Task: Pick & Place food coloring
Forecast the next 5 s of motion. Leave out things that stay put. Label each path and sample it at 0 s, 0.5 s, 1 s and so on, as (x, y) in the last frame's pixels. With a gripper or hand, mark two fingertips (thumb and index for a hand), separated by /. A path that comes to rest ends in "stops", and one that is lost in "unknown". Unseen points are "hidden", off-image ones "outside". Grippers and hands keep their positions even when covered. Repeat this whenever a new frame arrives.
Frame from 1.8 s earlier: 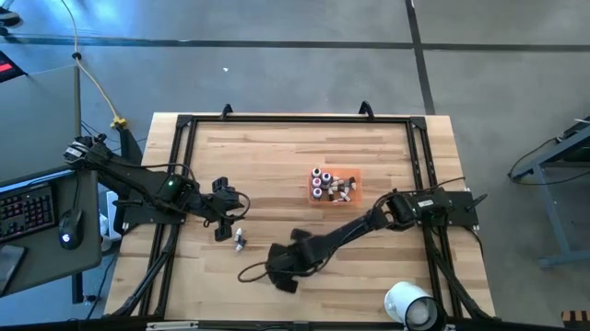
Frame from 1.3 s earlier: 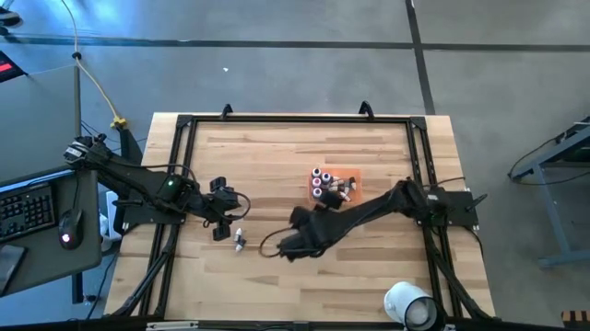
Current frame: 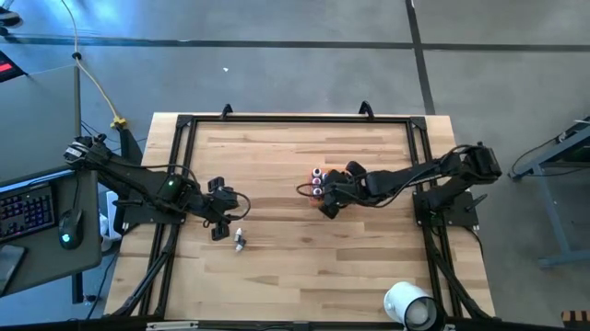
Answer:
robot's left gripper: (239, 206)/(240, 216) (234, 224)/(236, 233) (235, 220)/(238, 228) (239, 227)/(243, 234) (237, 228)/(241, 235) (235, 225)/(238, 234) (228, 228)/(231, 237) stops
robot's right gripper: (326, 189)/(331, 182) (308, 195)/(314, 187) (299, 208)/(306, 200) (287, 215)/(295, 207) stops

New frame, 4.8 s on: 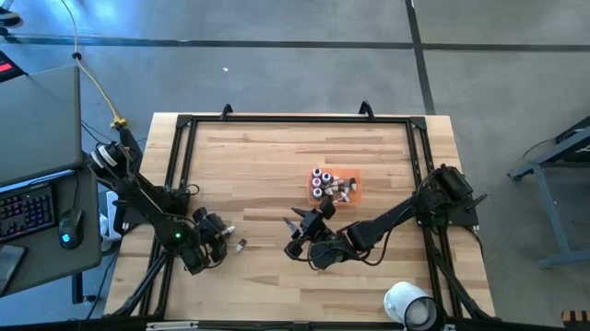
small food coloring bottle: (228, 231) (228, 231) (246, 228) (301, 218) (337, 195) (347, 188) stops
robot's left gripper: (226, 229)/(230, 237) (226, 228)/(230, 236) (241, 230)/(243, 234) (304, 211)/(304, 217) (338, 190)/(338, 194) (343, 186)/(344, 190) (344, 186)/(344, 191) (338, 177)/(341, 188) (285, 180)/(287, 193) (237, 201)/(240, 214) (221, 195)/(226, 206)
robot's right gripper: (285, 217)/(292, 209) (285, 217)/(292, 209) (289, 220)/(294, 210) (346, 226)/(351, 216) (362, 208)/(368, 200) (370, 211)/(375, 203) (366, 212)/(371, 204) (364, 213)/(369, 205) (342, 218)/(345, 208) (280, 252)/(279, 241) (243, 257)/(240, 247)

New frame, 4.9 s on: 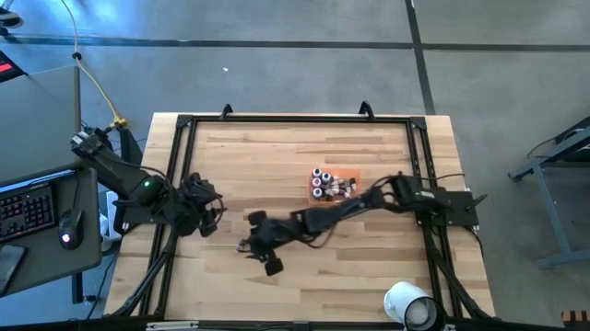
robot's right gripper: (247, 257)/(244, 247) (242, 251)/(239, 242) (245, 246)/(243, 237) (245, 244)/(244, 240) (244, 248)/(241, 239) (242, 251)/(239, 241) (242, 249)/(241, 241) (237, 244)/(238, 236) (234, 248)/(235, 241) stops

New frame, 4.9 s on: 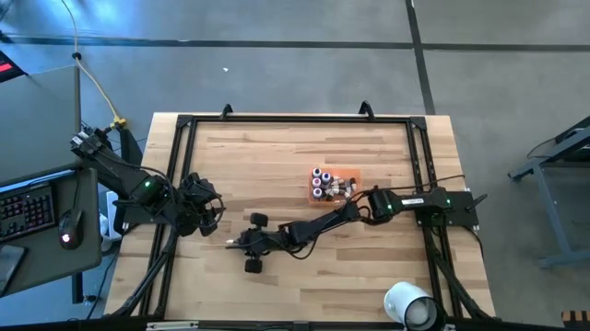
small food coloring bottle: (234, 242) hidden hidden hidden hidden hidden (346, 193) stops
robot's left gripper: (222, 197)/(226, 208) (222, 197)/(226, 208) (221, 198)/(226, 209) (221, 199)/(225, 210) (221, 200)/(225, 211) (208, 189)/(212, 199) (223, 216)/(217, 229) (212, 189)/(208, 202) (221, 208)/(215, 221) (226, 213)/(222, 226) (228, 214)/(224, 227)
robot's right gripper: (237, 245)/(238, 240) (279, 221)/(280, 216) (333, 204)/(336, 199) (353, 195)/(356, 191) (347, 196)/(350, 189) (340, 184)/(343, 175) (356, 219)/(354, 210) (378, 216)/(374, 208) (376, 218)/(373, 210) (372, 208)/(371, 199) (372, 208)/(371, 199)

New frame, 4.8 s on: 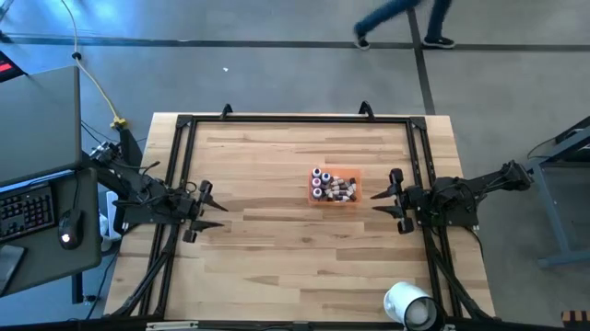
gloved human hand: outside outside outside outside outside outside outside outside (38, 241)/(48, 220) (45, 239)/(55, 219) (47, 236)/(62, 213)

